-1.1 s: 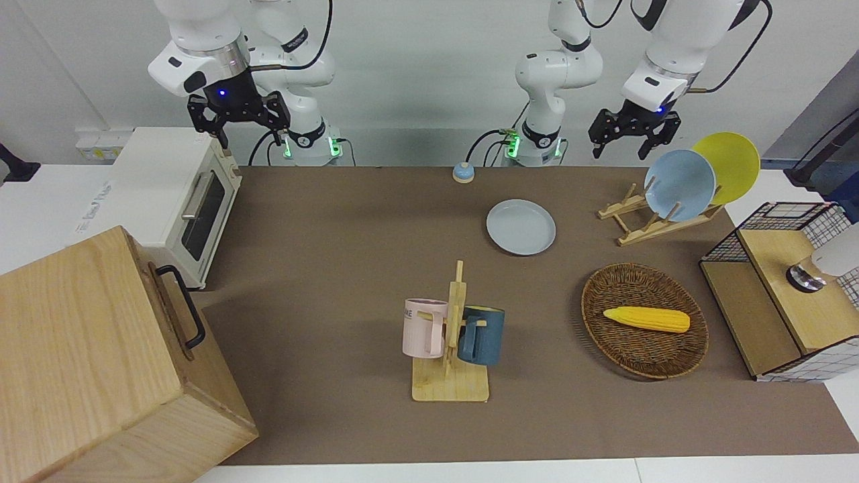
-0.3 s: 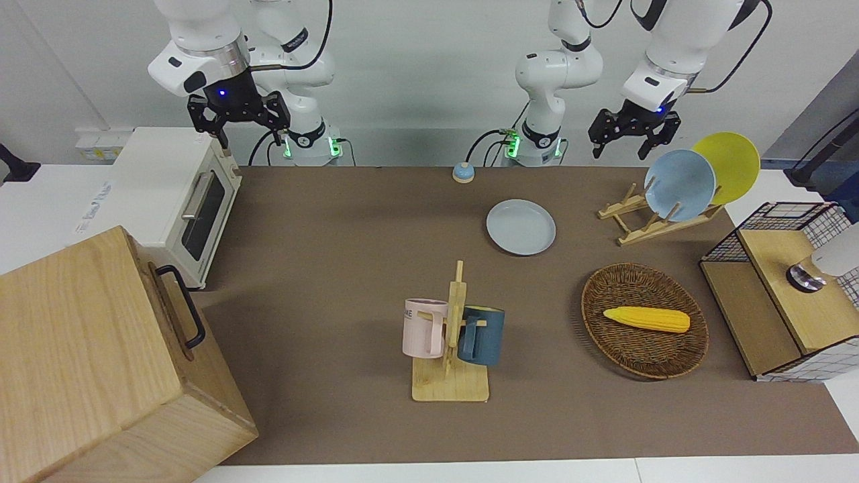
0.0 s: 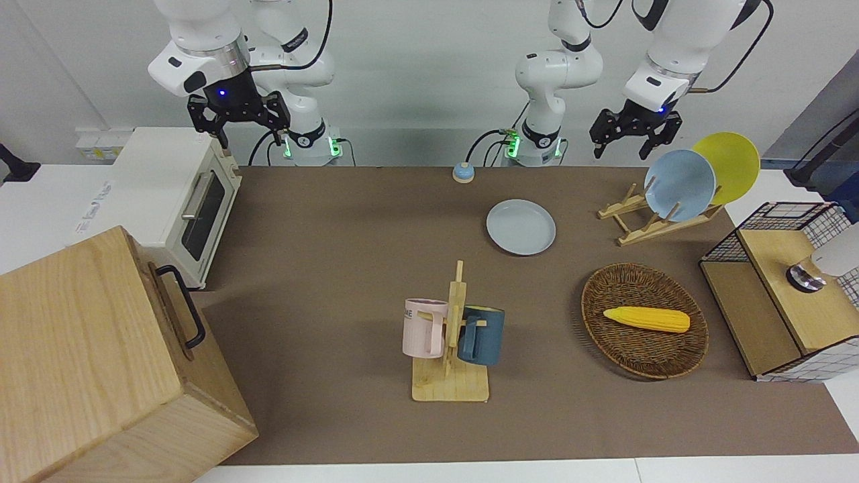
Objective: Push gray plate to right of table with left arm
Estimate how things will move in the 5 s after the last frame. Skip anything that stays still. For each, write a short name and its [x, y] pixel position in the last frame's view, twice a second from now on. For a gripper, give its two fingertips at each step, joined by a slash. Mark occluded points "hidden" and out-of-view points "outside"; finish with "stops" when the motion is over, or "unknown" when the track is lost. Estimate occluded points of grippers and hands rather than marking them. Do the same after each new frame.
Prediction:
gray plate: [521, 227] [521, 227] [521, 227] [521, 227] [521, 227] [521, 227] [518, 227] [501, 227] [487, 227] [443, 227] [420, 226]
right gripper: [596, 157]/[642, 158] [593, 155]/[638, 156] [578, 176]/[618, 177] [557, 209]/[592, 210] [551, 219]/[583, 219] [544, 223]/[560, 224] [543, 224]/[551, 225] [528, 224]/[533, 225] [514, 223]/[519, 224] [470, 220]/[474, 222] [446, 219]/[450, 220]

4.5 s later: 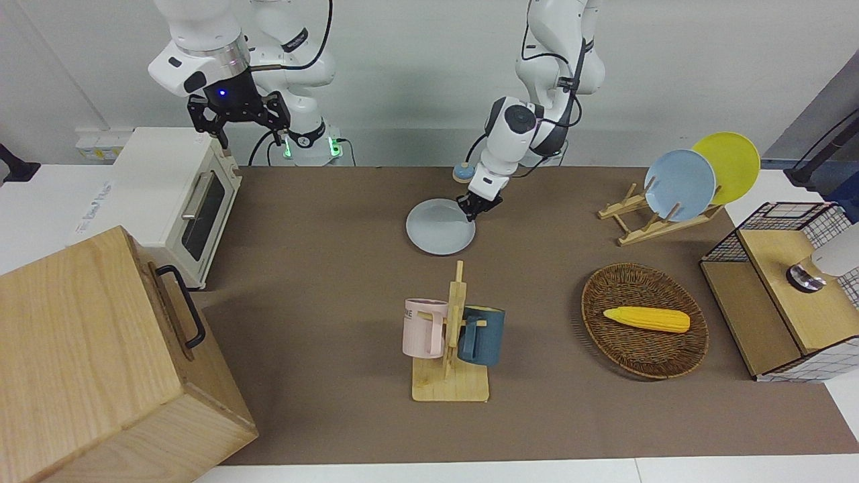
gray plate: [440, 227] [418, 226] [396, 225] [369, 225] [347, 227] stops
right gripper: [467, 220]/[471, 221] [445, 219]/[449, 220] [423, 217]/[427, 218] [397, 216]/[401, 218] [373, 218]/[381, 219] [368, 219]/[388, 218] [370, 215]/[404, 212] [382, 212]/[417, 209] [435, 213]/[472, 212] [492, 215]/[530, 216] [536, 190]/[577, 191]

